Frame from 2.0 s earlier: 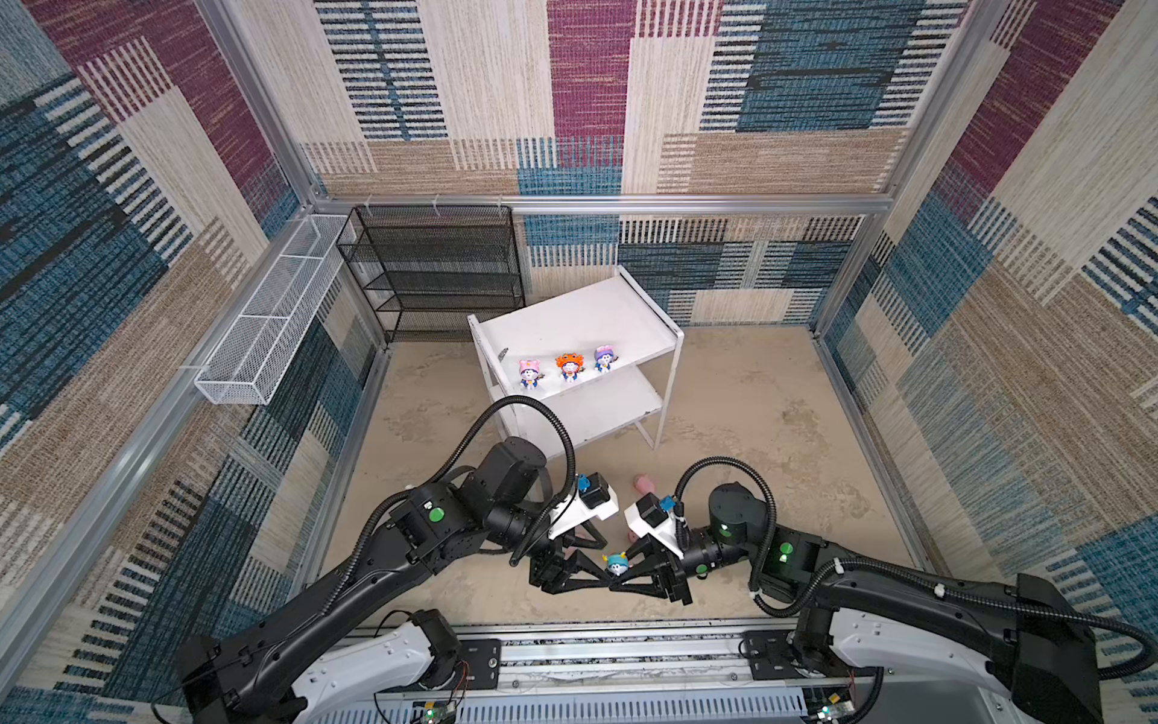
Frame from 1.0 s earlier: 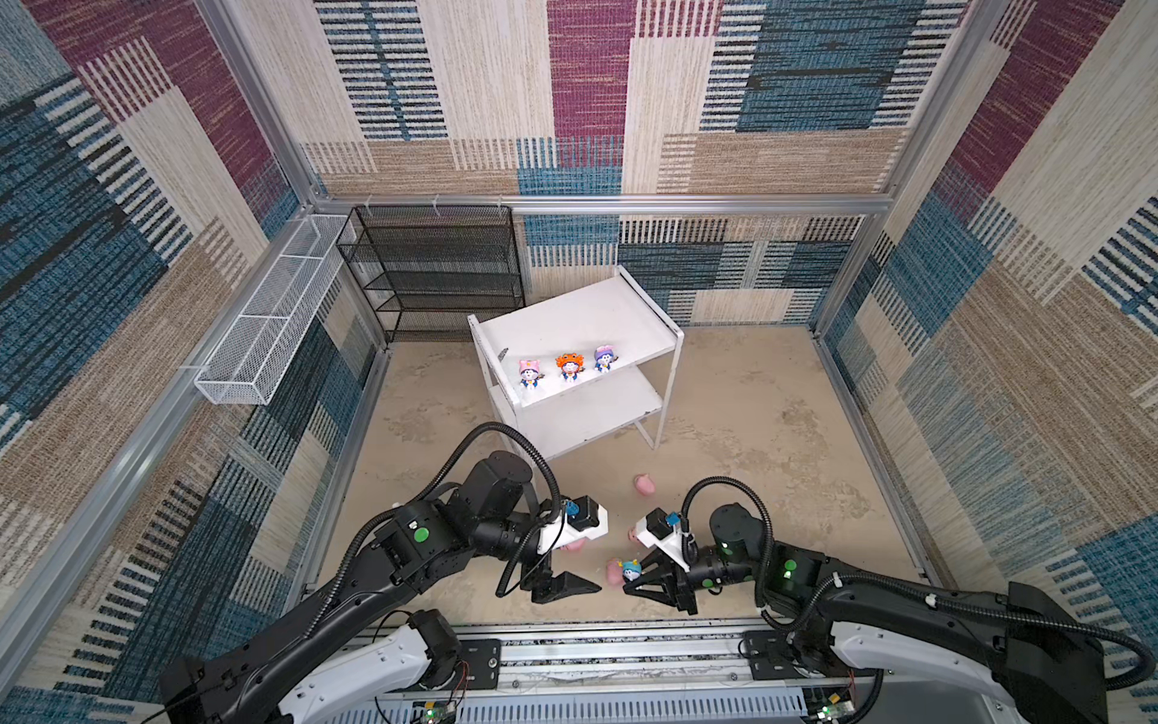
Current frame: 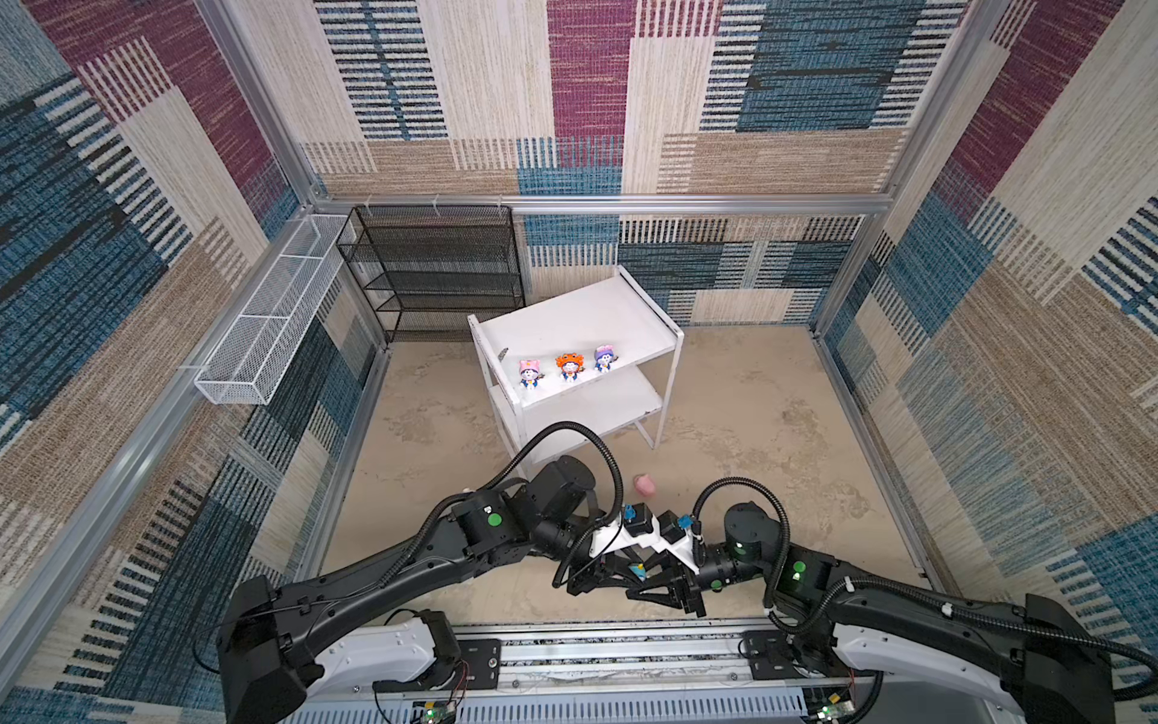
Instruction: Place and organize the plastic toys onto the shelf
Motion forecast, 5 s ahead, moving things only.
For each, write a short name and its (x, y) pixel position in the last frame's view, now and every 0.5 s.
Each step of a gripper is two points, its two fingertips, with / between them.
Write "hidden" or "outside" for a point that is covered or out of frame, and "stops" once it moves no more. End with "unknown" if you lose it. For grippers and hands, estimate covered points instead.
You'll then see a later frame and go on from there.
teal-haired toy figure: (639, 570) (643, 521) (648, 480) hidden hidden hidden hidden hidden hidden hidden (662, 581)
robot's left gripper: (640, 572)/(640, 585) (637, 549)/(638, 563) (658, 424)/(663, 437) (656, 370)/(661, 384) (648, 340)/(654, 352) (650, 388)/(654, 402) (658, 516)/(661, 530) (687, 574)/(690, 587) (668, 577)/(670, 589) (661, 569)/(664, 600) (631, 532)/(646, 596)
robot's right gripper: (627, 595)/(625, 585) (630, 603)/(625, 567) (635, 542)/(655, 500) (640, 539)/(664, 500) (639, 531)/(665, 491) (647, 495)/(681, 456) (706, 477)/(756, 476) (743, 475)/(789, 490) (725, 481)/(770, 491) (711, 486)/(755, 491) (674, 517)/(719, 519)

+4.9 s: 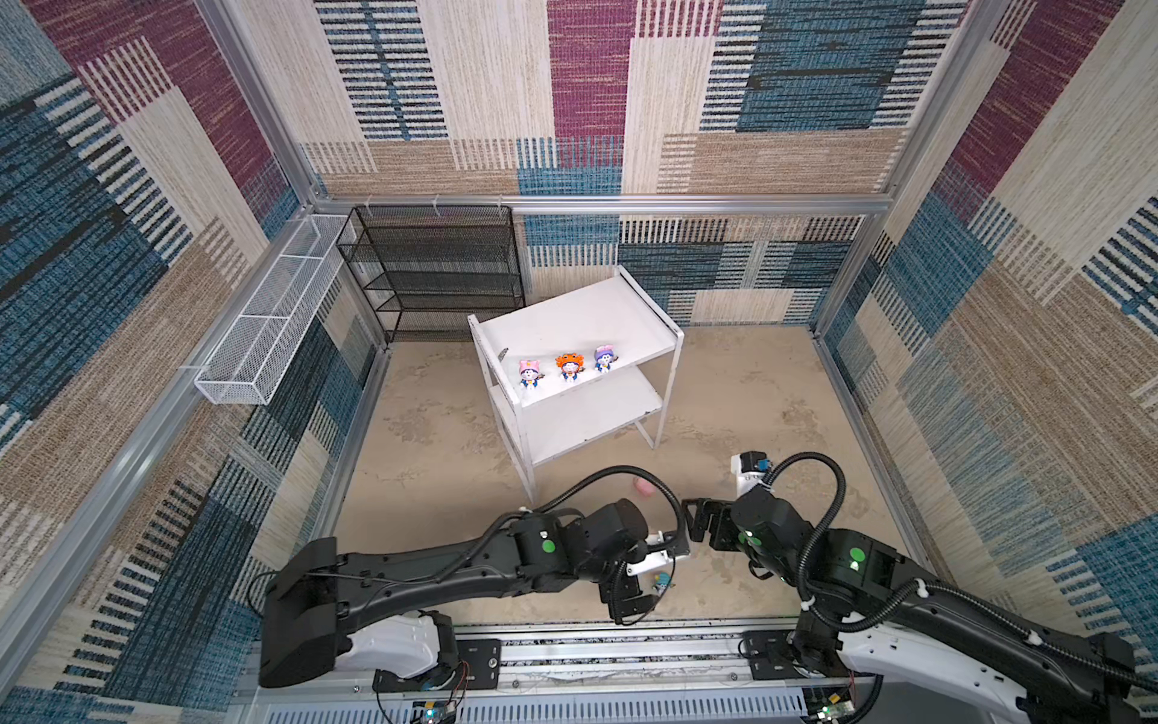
teal-haired toy figure: (662, 581) (662, 581) hidden hidden hidden hidden hidden hidden hidden (642, 435) (655, 370)
robot's left gripper: (643, 536)/(656, 598) (591, 532)/(608, 601) (580, 533)/(597, 603) (573, 536)/(590, 606) (573, 538)/(589, 608) (573, 538)/(590, 608) (574, 538)/(590, 608) (574, 538)/(590, 608) (565, 530)/(582, 600) (558, 521)/(577, 591) (560, 518)/(579, 586)
robot's right gripper: (683, 505)/(728, 508) (667, 583)/(710, 572) (640, 596)/(673, 561) (638, 597)/(671, 563) (646, 598)/(673, 574) (650, 602)/(669, 585) (651, 596)/(666, 583) (649, 588)/(660, 579) (624, 533)/(634, 523) (644, 437)/(653, 424) (658, 377)/(667, 363)

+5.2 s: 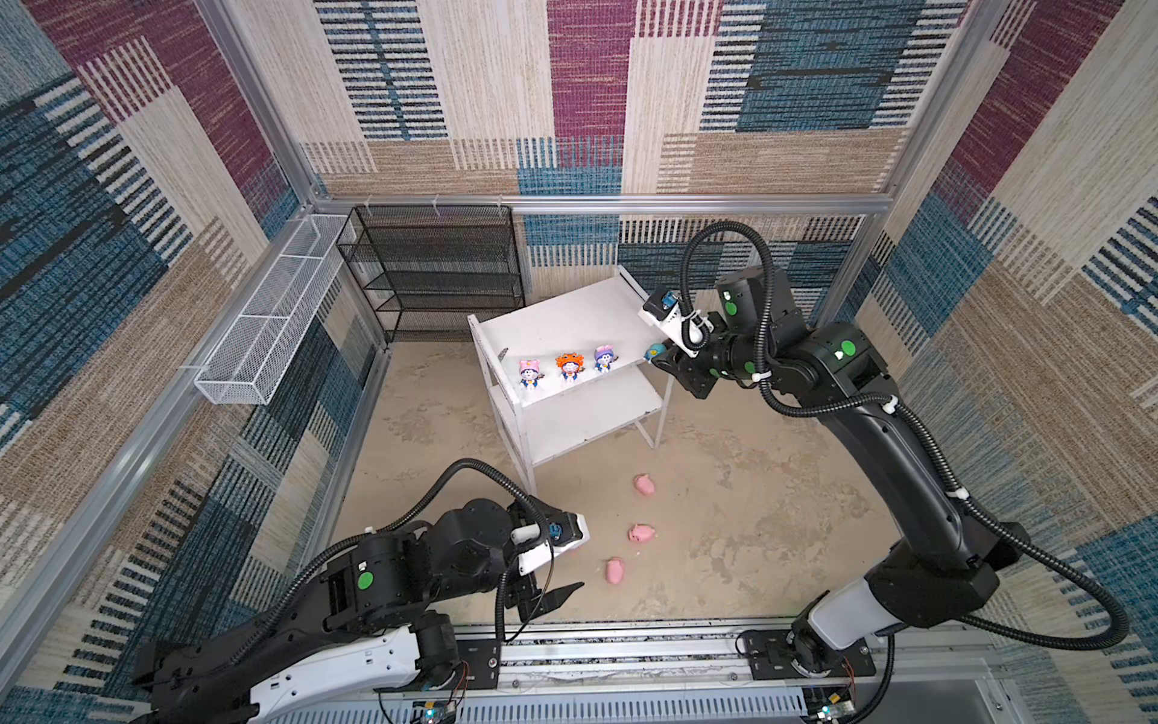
teal-haired toy figure: (657, 353) (648, 346) (643, 346) (639, 346) (637, 342) (637, 340) stops
robot's left gripper: (561, 516)/(580, 583) (562, 513)/(582, 579) (561, 509)/(582, 574) (544, 451)/(582, 509) (539, 449)/(578, 507) (536, 447)/(576, 505) stops
robot's right gripper: (655, 361)/(664, 347) (645, 354)/(654, 341) (640, 355)/(648, 342) (638, 354)/(646, 342) (636, 350)/(644, 337) (635, 351)/(644, 336) (634, 351)/(645, 335) (642, 333)/(655, 318) (624, 314)/(645, 303) (623, 327)/(644, 319) (629, 329)/(642, 324)

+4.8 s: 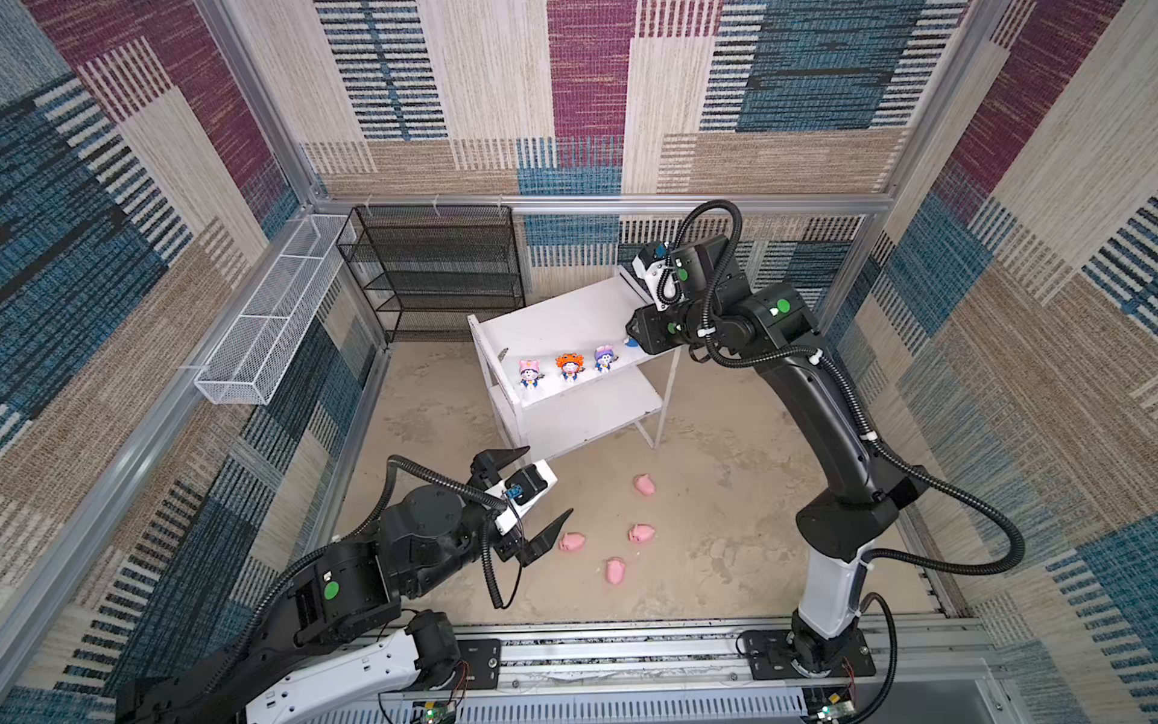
teal-haired toy figure: (631, 333) (631, 333) (631, 333) (636, 350) (642, 404) (640, 474) (635, 487) (639, 483) (638, 486) (633, 483) (630, 480)
robot's left gripper: (530, 451)/(570, 509) (529, 452)/(569, 509) (529, 452)/(569, 509) (535, 450)/(574, 508) (555, 452)/(585, 525) (591, 479)/(613, 545) (628, 469)/(647, 517) (642, 482)/(648, 501) (637, 492)/(641, 503) stops
robot's right gripper: (628, 329)/(646, 323) (629, 327)/(636, 325) (632, 325)/(635, 324) (645, 337)/(647, 336) (651, 403)/(651, 400) (654, 472)/(653, 468) (650, 487)/(650, 484) (656, 483)/(655, 480) (646, 490)/(641, 453) (637, 491)/(631, 460) (633, 491)/(628, 464)

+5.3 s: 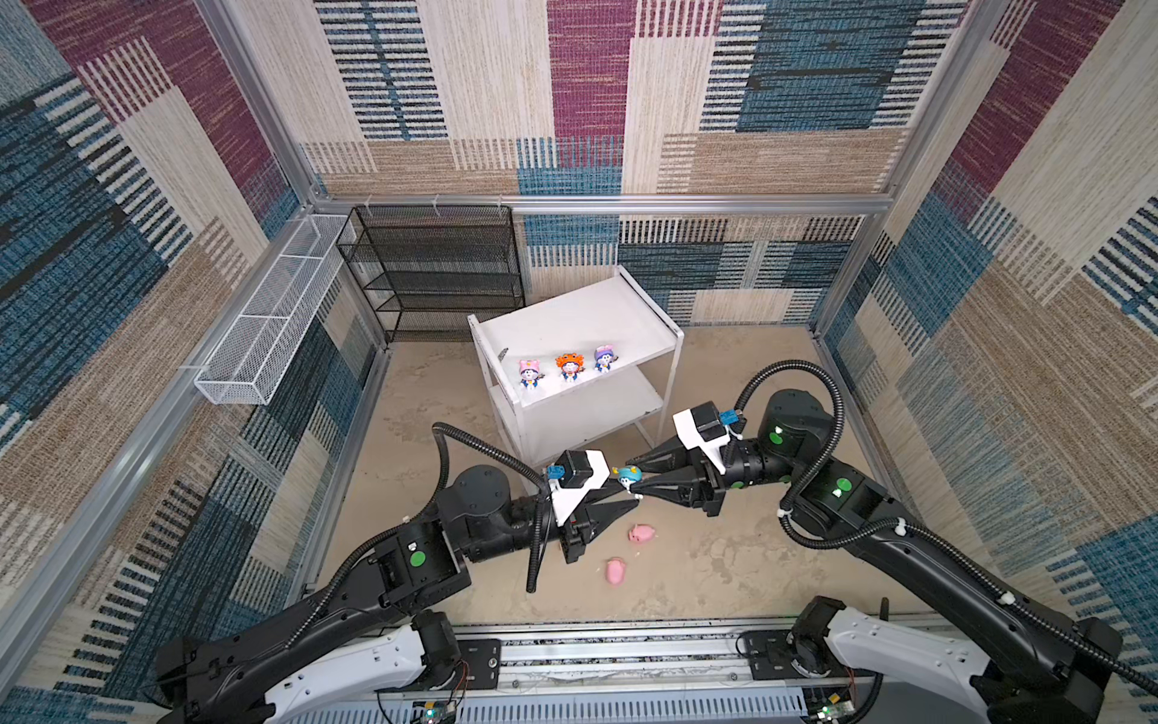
teal-haired toy figure: (630, 478) (631, 483) (636, 494) (640, 502) (638, 501) (633, 499) (627, 488) (625, 479) (630, 489) (635, 499) (620, 522)
robot's left gripper: (629, 484)/(637, 502) (607, 465)/(628, 514) (617, 478)/(630, 519) (631, 499)/(634, 510) (628, 500)/(630, 508) (628, 499)/(630, 507) (632, 485)/(636, 495) (598, 469)/(615, 519) (616, 480)/(627, 520) (627, 502)/(629, 511) (615, 486)/(619, 494)
robot's right gripper: (631, 486)/(627, 469) (634, 492)/(631, 475) (639, 504)/(633, 486) (640, 508)/(634, 491) (636, 508)/(630, 490) (634, 509)/(627, 490) (627, 501)/(623, 484) (624, 481)/(622, 464) (635, 501)/(630, 483) (638, 507)/(630, 479) (628, 483)/(623, 445)

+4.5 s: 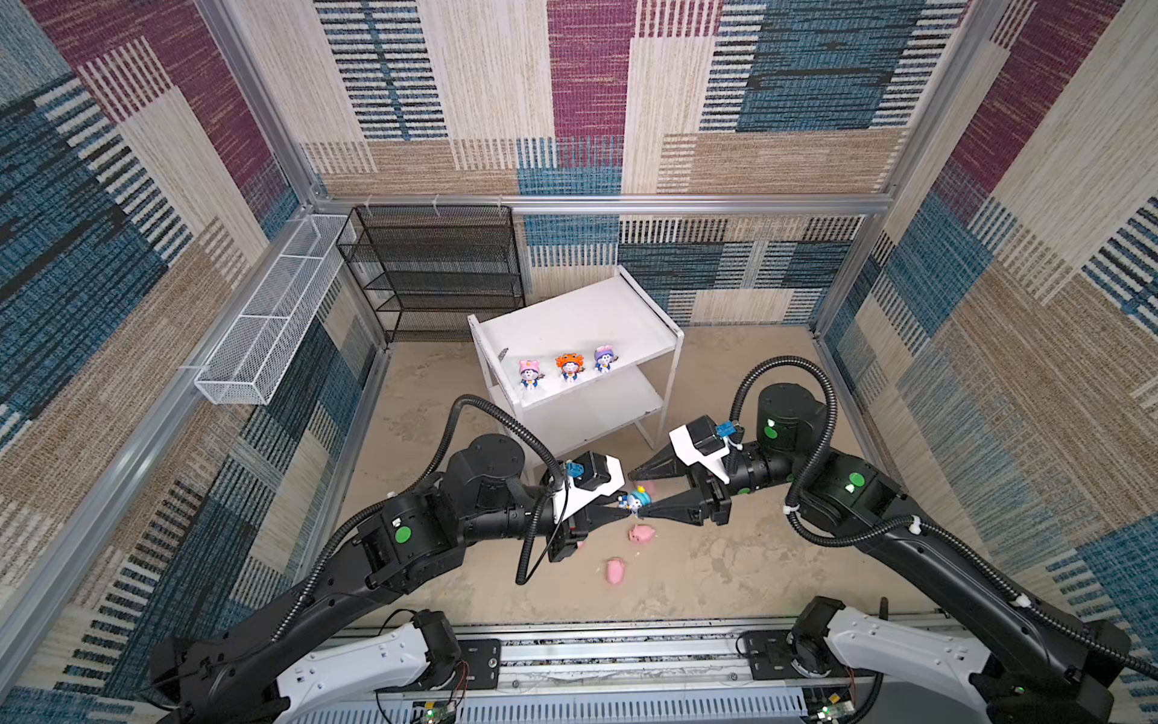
teal-haired toy figure: (635, 500) (619, 524) (604, 540) (590, 535) (576, 531) (568, 529) hidden hidden (587, 502) (605, 492) (609, 490)
pink pig toy: (640, 532) (640, 549) (640, 562) stops
robot's left gripper: (626, 503)/(628, 512) (615, 484)/(618, 492) (607, 471)/(612, 481) (555, 483)/(593, 530) (528, 497)/(571, 528) (503, 501)/(550, 526) (498, 502)/(545, 525) (498, 502)/(545, 526) (526, 507)/(568, 531) (570, 490)/(615, 524) (582, 476)/(620, 501)
robot's right gripper: (638, 510)/(630, 477) (627, 479)/(623, 442) (627, 450)/(637, 417) (631, 507)/(648, 489) (601, 526)/(617, 513) (573, 526)/(591, 512) (559, 529)/(574, 514) (563, 527)/(572, 517) (579, 505)/(588, 496) (591, 487)/(599, 483) (597, 486)/(605, 482)

